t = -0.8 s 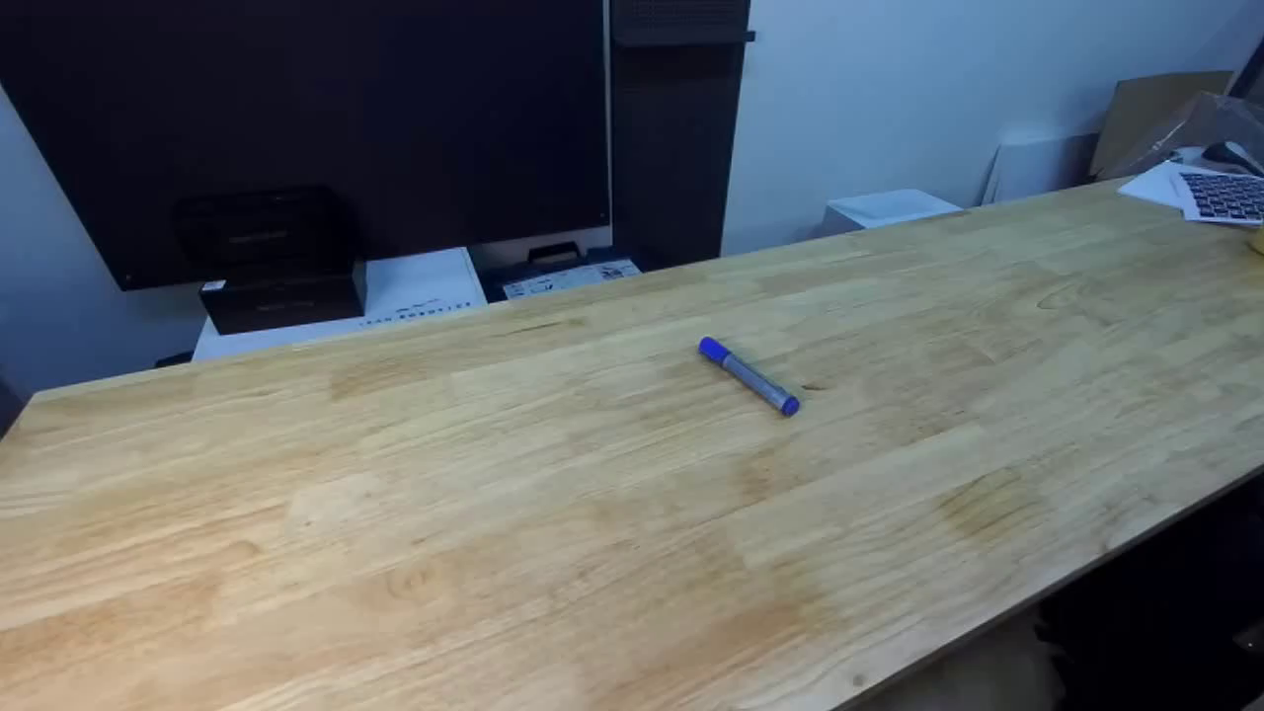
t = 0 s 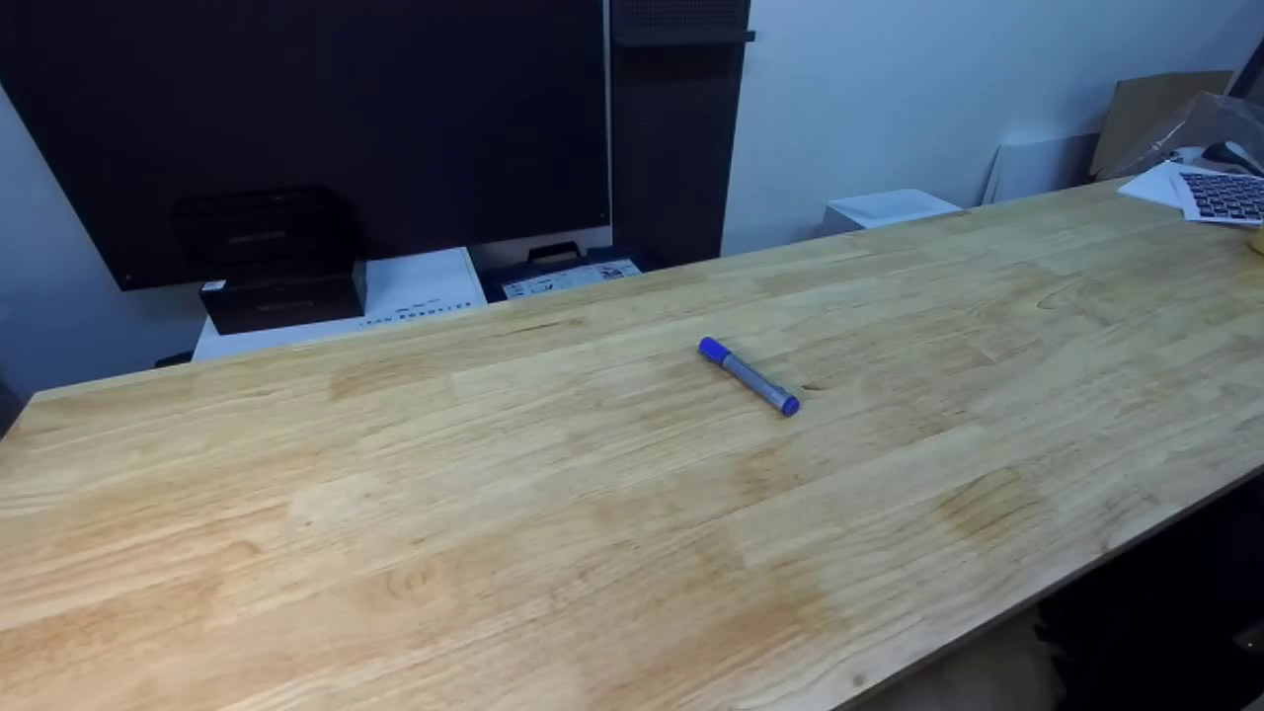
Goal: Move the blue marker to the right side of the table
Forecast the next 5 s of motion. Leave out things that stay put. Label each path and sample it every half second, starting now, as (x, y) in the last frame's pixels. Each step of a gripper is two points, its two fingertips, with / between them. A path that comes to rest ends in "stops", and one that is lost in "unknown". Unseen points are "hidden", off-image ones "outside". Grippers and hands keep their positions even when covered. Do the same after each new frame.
gripper: outside outside (1018, 118)/(945, 136) (1012, 133)/(942, 157) (869, 202)/(806, 233) (772, 258)/(705, 285) (811, 251)/(750, 283) (821, 319)/(756, 351) (829, 346)/(769, 378) (814, 352)/(759, 384) (772, 337)/(718, 373)

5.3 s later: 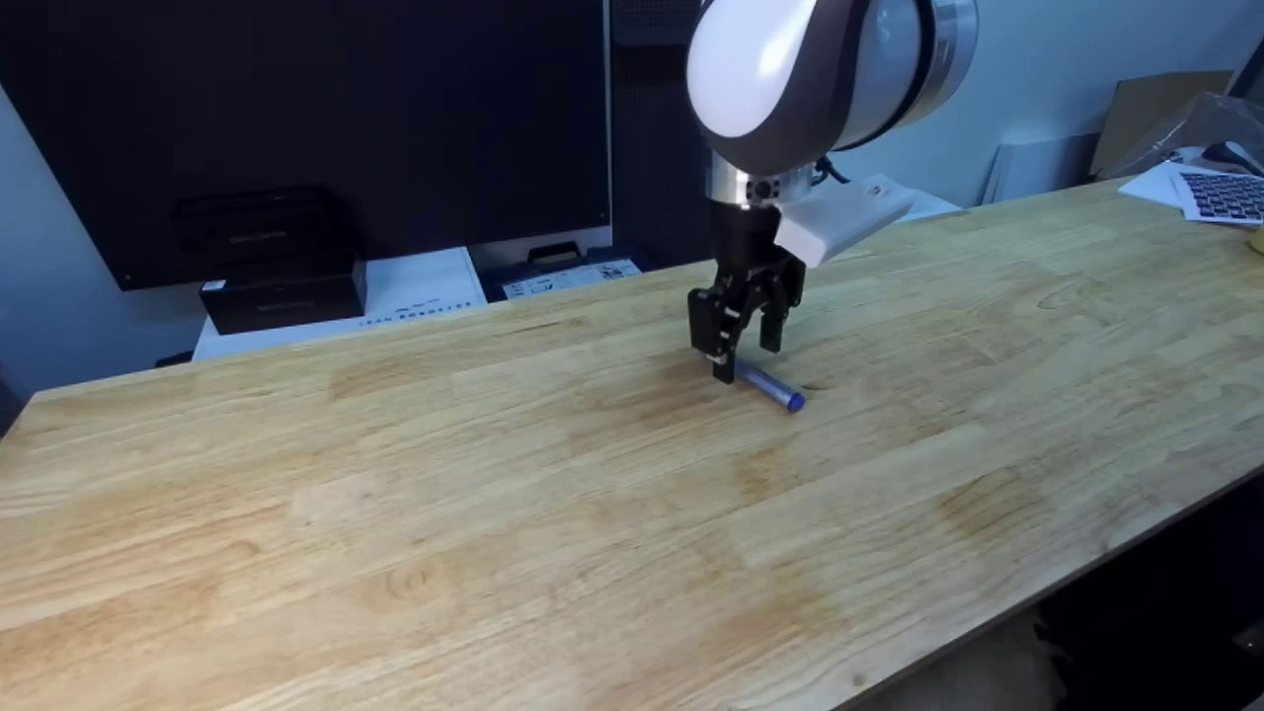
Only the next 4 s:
blue marker: (751, 373) (752, 373) (782, 320) (824, 263) (1005, 205) (1053, 252) (1032, 301) (1013, 316) (1002, 319)
gripper: (767, 348)/(723, 378) (756, 371)/(741, 382) (751, 354)/(739, 361) (822, 262)/(808, 268) (1017, 186)/(1003, 190) (1066, 258)/(1055, 260) (1025, 315)/(1015, 319) (1012, 322)/(1002, 327) (999, 310)/(972, 320)

